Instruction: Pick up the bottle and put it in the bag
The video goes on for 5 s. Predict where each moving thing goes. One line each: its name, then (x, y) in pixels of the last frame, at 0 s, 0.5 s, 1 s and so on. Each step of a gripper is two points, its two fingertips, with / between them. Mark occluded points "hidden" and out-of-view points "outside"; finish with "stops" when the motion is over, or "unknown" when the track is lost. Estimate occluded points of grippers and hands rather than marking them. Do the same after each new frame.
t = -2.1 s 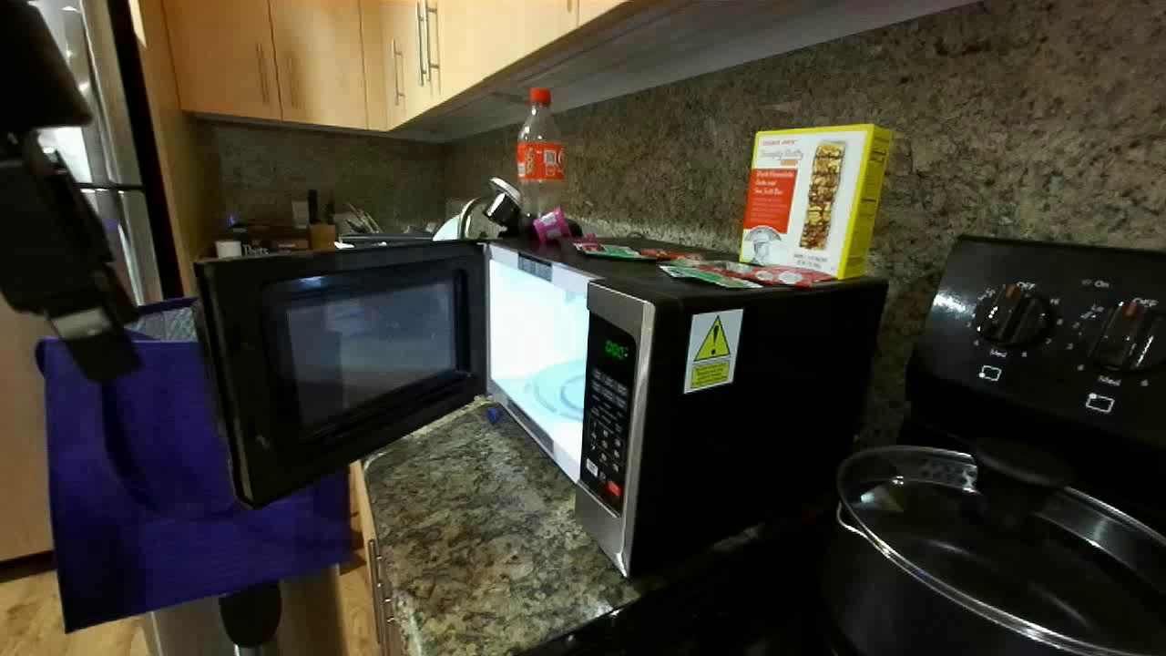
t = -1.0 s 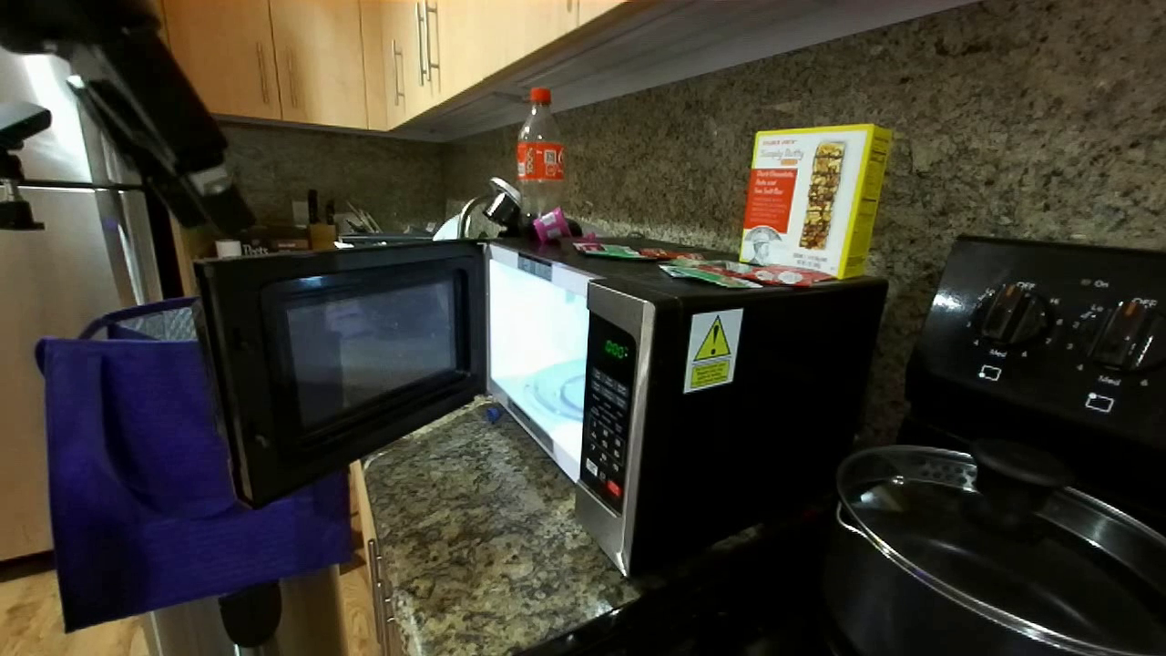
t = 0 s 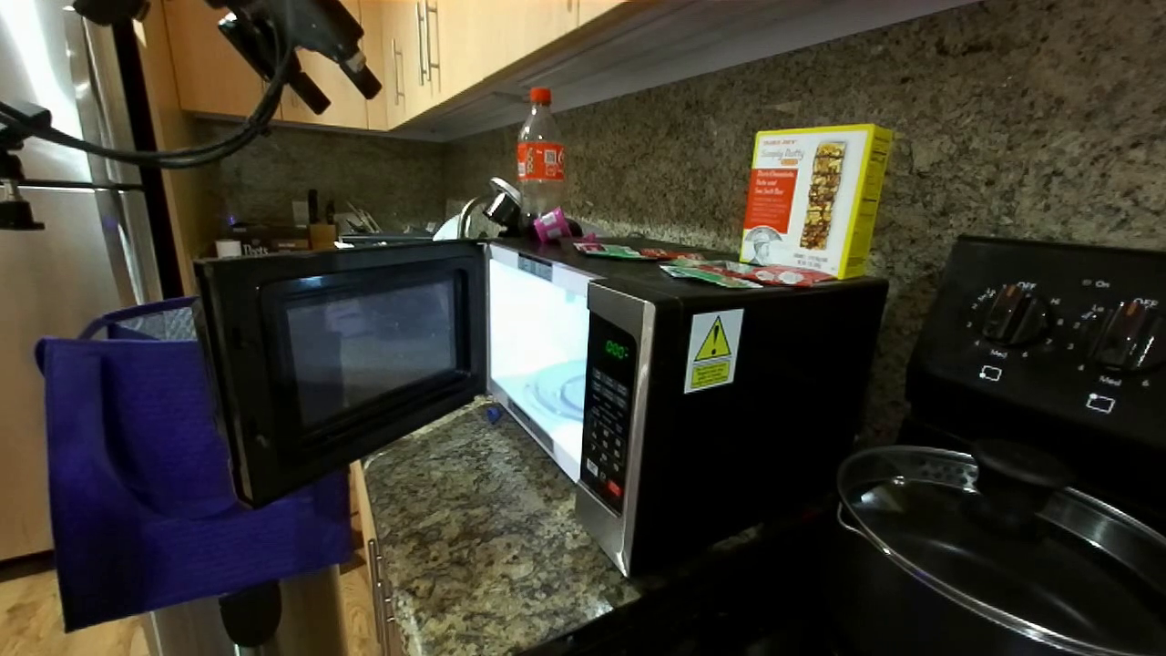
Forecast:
gripper: (374, 96)/(328, 109) (428, 97)/(387, 93) (533, 29)/(494, 40) (492, 77)/(463, 91) (491, 86)/(468, 105) (494, 78)/(478, 104) (483, 80)/(474, 106) (481, 88)/(483, 106) (478, 80)/(485, 102) (479, 80)/(486, 101) (466, 79)/(483, 110)

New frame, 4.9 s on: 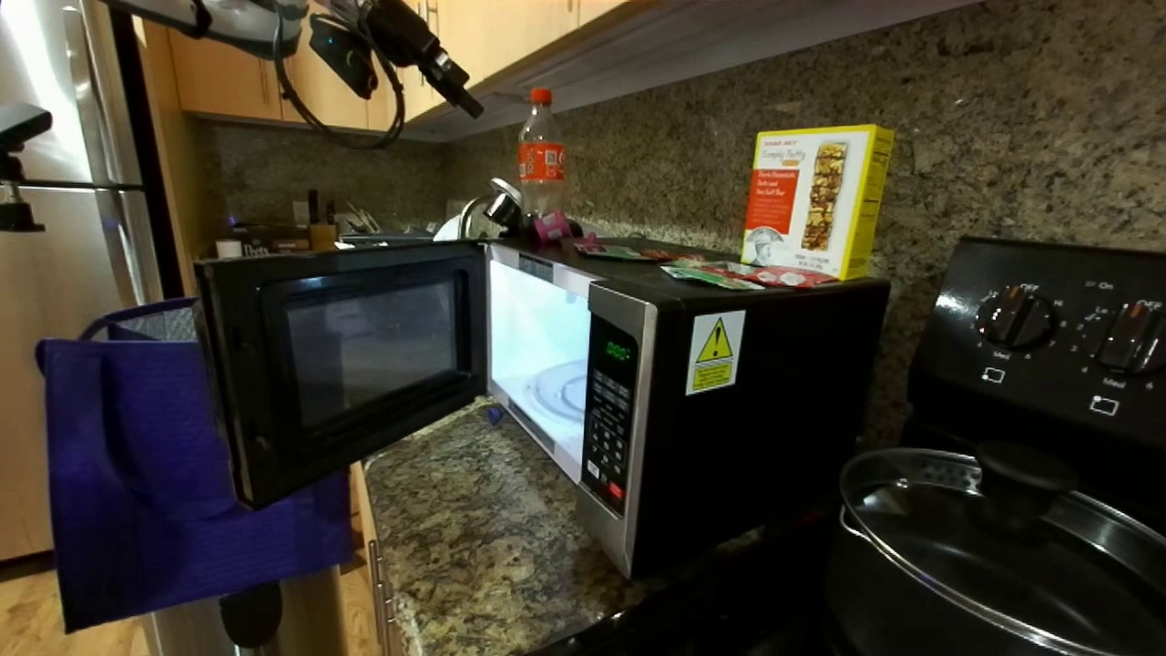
gripper: (467, 81)/(482, 109) (474, 54)/(500, 95) (466, 52)/(487, 100) (470, 94)/(478, 119) (490, 120)/(485, 120) (511, 113)/(496, 114) (532, 96)/(507, 104) (542, 93)/(516, 101) (551, 92)/(531, 99) stops

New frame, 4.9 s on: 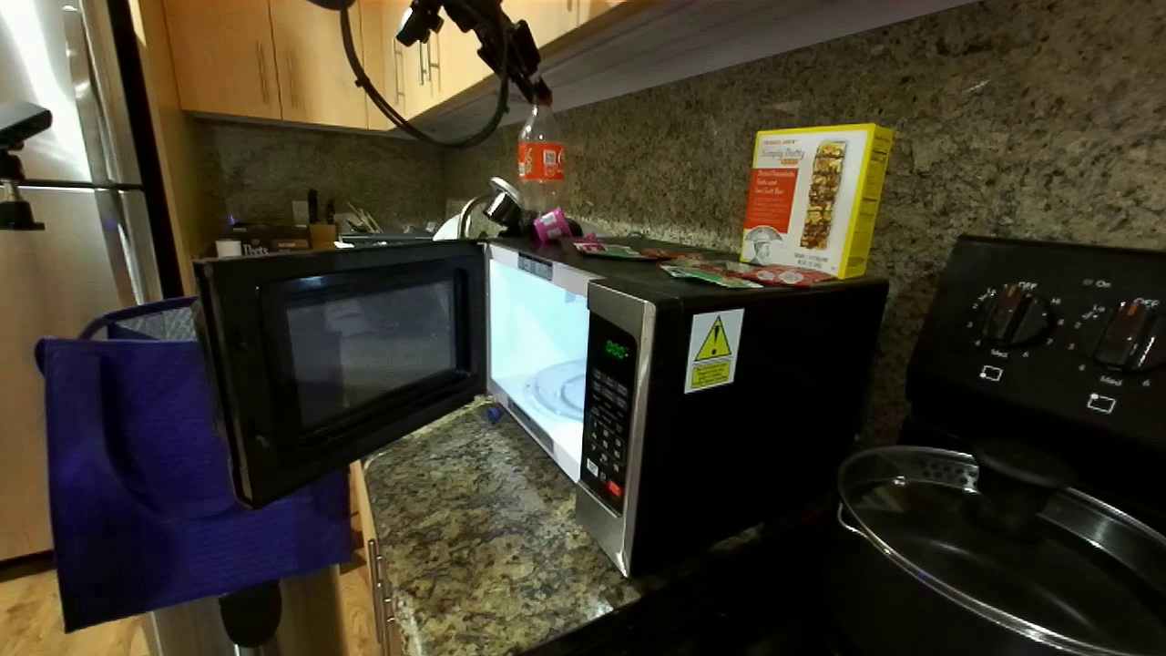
plastic cola bottle with red label: (541, 164) (531, 154) (481, 124) (393, 133) (306, 180) (277, 273) hidden hidden hidden hidden hidden
gripper: (545, 98)/(537, 100) (536, 90)/(528, 91) (481, 54)/(473, 55) (397, 59)/(389, 61) (315, 109)/(308, 109) (284, 203)/(281, 198) (243, 282)/(243, 275) (217, 315)/(218, 307) (221, 312)/(225, 294) (244, 253)/(260, 239) (260, 111)/(284, 120)

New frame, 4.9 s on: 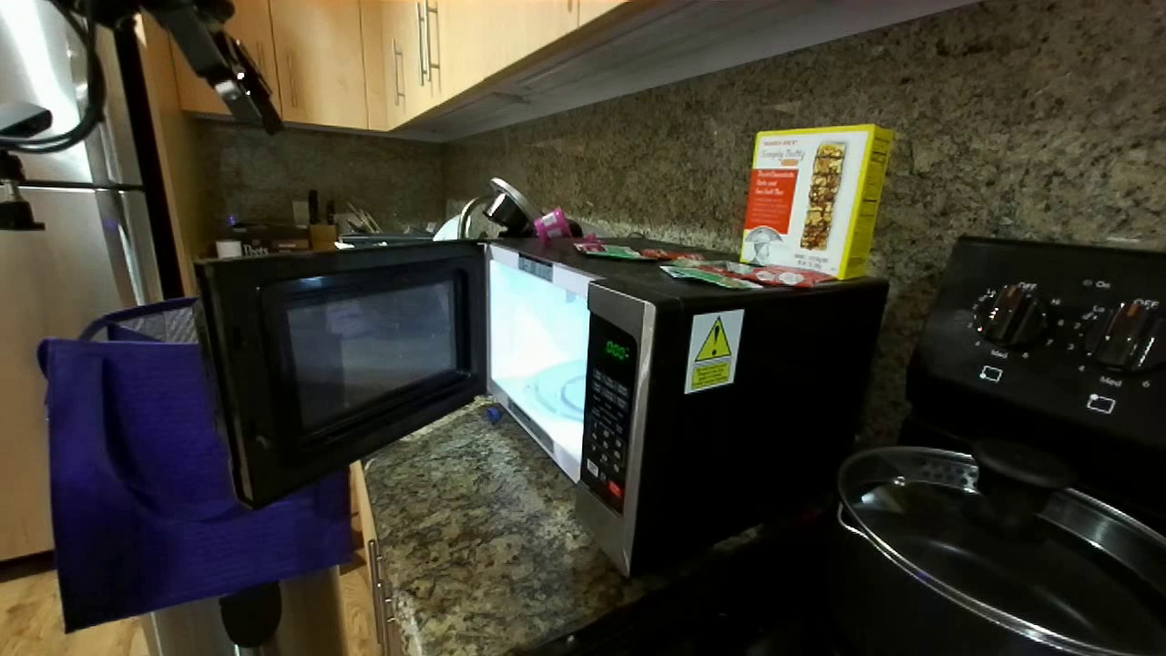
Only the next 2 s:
gripper: (254, 125)/(280, 133) (284, 111)/(296, 117) (261, 116)/(289, 133) (258, 144)/(282, 155) (249, 168)/(273, 177)

